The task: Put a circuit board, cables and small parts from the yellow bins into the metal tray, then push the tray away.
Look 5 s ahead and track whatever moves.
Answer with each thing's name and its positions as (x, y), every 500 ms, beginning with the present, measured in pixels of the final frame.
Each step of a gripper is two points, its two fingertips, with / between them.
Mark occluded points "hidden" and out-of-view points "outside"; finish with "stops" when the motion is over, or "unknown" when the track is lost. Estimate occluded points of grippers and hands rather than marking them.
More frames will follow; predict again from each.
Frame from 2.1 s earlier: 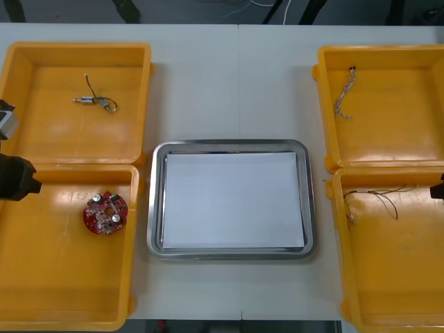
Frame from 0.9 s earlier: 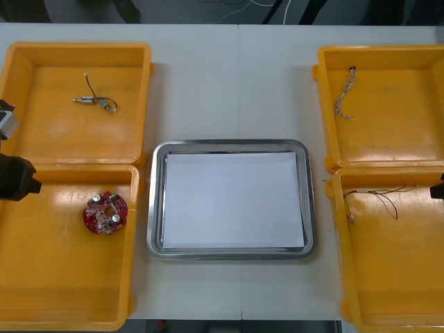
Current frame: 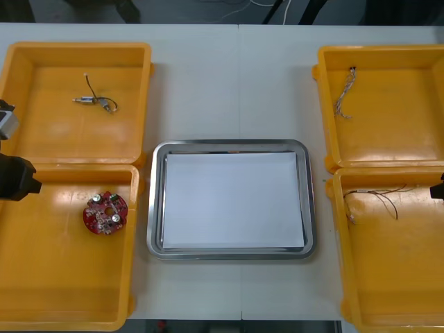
left gripper: (41, 184)/(39, 192) (41, 184)/(39, 192) (41, 184)/(39, 192) (41, 184)/(39, 192) (41, 184)/(39, 192) (45, 187)/(43, 196) (50, 191)/(47, 200) (49, 191)/(45, 199) (64, 179)/(59, 187) (77, 186)/(72, 194) (98, 204)/(94, 211)
right gripper: (430, 189)/(432, 197) (430, 189)/(432, 197) (430, 189)/(432, 197) (430, 189)/(432, 197) (430, 188)/(431, 196) (420, 190)/(421, 199) (409, 194)/(411, 203) (402, 195)/(403, 204) (395, 198)/(395, 206) (387, 199)/(388, 207) (380, 205)/(381, 213)

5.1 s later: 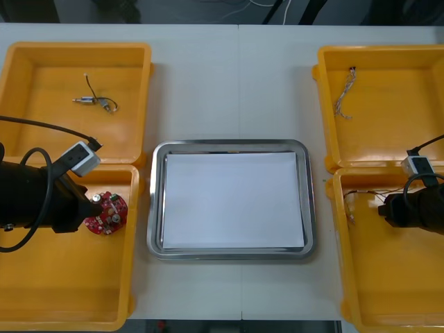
round red circuit board: (105, 213) (105, 213) (105, 213) (105, 213) (105, 213) (105, 213) (105, 214) (105, 216) (98, 218) (63, 225) (36, 233)
red, black and yellow wire harness: (375, 198) (375, 198) (375, 198) (376, 199) (384, 206) (393, 217) (402, 227) (404, 233) (402, 237) stops
left gripper: (102, 207)/(98, 215) (109, 212)/(104, 219) (118, 216)/(113, 223) (123, 220)/(118, 227) (124, 223)/(119, 229) (124, 225)/(120, 232) (124, 225)/(120, 232) (124, 224)/(119, 230) (117, 225)/(112, 231) (82, 230)/(78, 237) (57, 237)/(52, 244)
right gripper: (378, 207)/(379, 214) (381, 208)/(382, 216) (384, 203)/(386, 221) (387, 207)/(389, 225) (405, 216)/(408, 235) (423, 232)/(425, 252) (435, 246)/(438, 268) (435, 251)/(438, 268) (429, 247)/(430, 255) (431, 231)/(434, 239) (432, 221)/(437, 229)

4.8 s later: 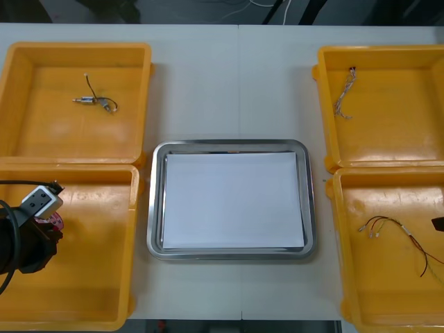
round red circuit board: (42, 229) (32, 237) (40, 242) (49, 245) stops
left gripper: (62, 233)/(58, 240) (53, 242)/(49, 248) (61, 245)/(56, 252) (71, 248)/(64, 256) (72, 250)/(57, 264) (59, 242)/(45, 256) (37, 223)/(32, 231) (46, 216)/(40, 224) (61, 226)/(55, 234) (65, 229)/(55, 239) (68, 229)/(53, 243)
right gripper: (432, 221)/(436, 229) (430, 222)/(436, 229) (422, 223)/(427, 231) (414, 226)/(419, 233) (408, 227)/(414, 234) (402, 228)/(408, 235) (398, 230)/(402, 237) (398, 233)/(404, 240) (401, 238)/(407, 246) (393, 238)/(399, 246) (395, 237)/(400, 244)

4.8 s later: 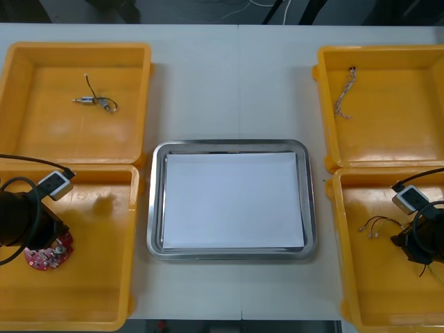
red, black and yellow wire harness: (402, 237) (407, 234) (411, 232) (416, 230) (436, 211) (433, 186) (411, 178) (385, 176) (371, 177) (367, 179) (363, 182)
left gripper: (68, 228)/(53, 243) (68, 229)/(53, 243) (69, 230)/(53, 243) (69, 230)/(53, 243) (65, 231)/(54, 241) (63, 232)/(55, 239) (62, 232)/(55, 239) (62, 232)/(55, 239) (62, 232)/(55, 239) stops
right gripper: (391, 239)/(397, 246) (400, 234)/(405, 241) (409, 228)/(413, 237) (418, 223)/(422, 233) outside (434, 172)/(438, 179) (414, 170)/(418, 177) (380, 166)/(385, 173) (364, 166)/(369, 173) (359, 168)/(364, 175) (354, 171)/(359, 177)

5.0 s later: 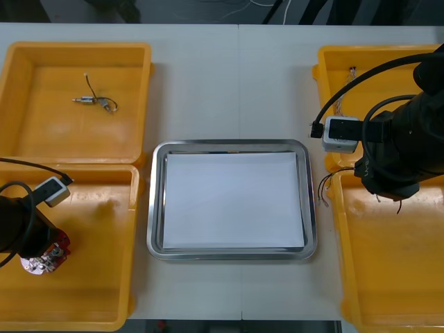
round red circuit board: (45, 250) (27, 248) (45, 240) (102, 230) (150, 228) (181, 226) (185, 225) stops
red, black and yellow wire harness: (363, 182) (363, 182) (362, 182) (362, 182) (362, 181) (362, 181) (363, 180) (363, 180) (363, 180) (358, 183) (345, 189)
left gripper: (59, 234)/(53, 241) (42, 230)/(35, 238) (59, 223)/(52, 232) (115, 215)/(108, 223) (162, 214)/(155, 221) (192, 213)/(186, 220) (195, 212)/(189, 219) (196, 211)/(188, 219) (197, 209)/(186, 220) (196, 207)/(182, 221) (192, 204)/(175, 220)
right gripper: (354, 171)/(359, 177) (354, 171)/(359, 177) (354, 171)/(359, 177) (354, 171)/(359, 177) (354, 170)/(359, 176) (354, 169)/(359, 176) (354, 169)/(359, 175) (354, 169)/(359, 175) (354, 169)/(359, 175) (349, 171)/(354, 177) (336, 178)/(340, 184)

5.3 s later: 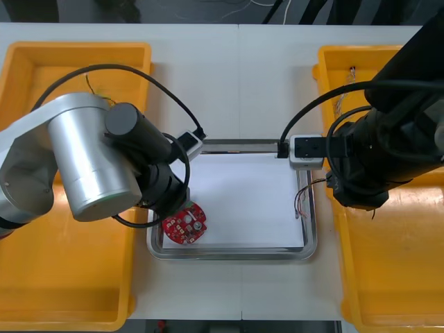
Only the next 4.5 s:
red, black and yellow wire harness: (338, 192) (298, 197) (274, 203) (262, 211) (260, 218) stops
left gripper: (190, 202)/(171, 219) (154, 167)/(133, 186) (123, 140)/(102, 152) (97, 124)/(75, 132) (83, 113)/(54, 116) (70, 108)/(39, 110) (68, 95)/(38, 99) (72, 89)/(43, 94) (69, 90)/(42, 97) (77, 84)/(54, 96)
right gripper: (327, 182)/(332, 188) (288, 187)/(293, 193) (263, 194)/(267, 200) (250, 202)/(254, 208) (250, 208)/(252, 214) (251, 204)/(250, 216) (252, 199)/(248, 219) (259, 185)/(252, 206) (291, 146)/(288, 166) (341, 110)/(352, 124)

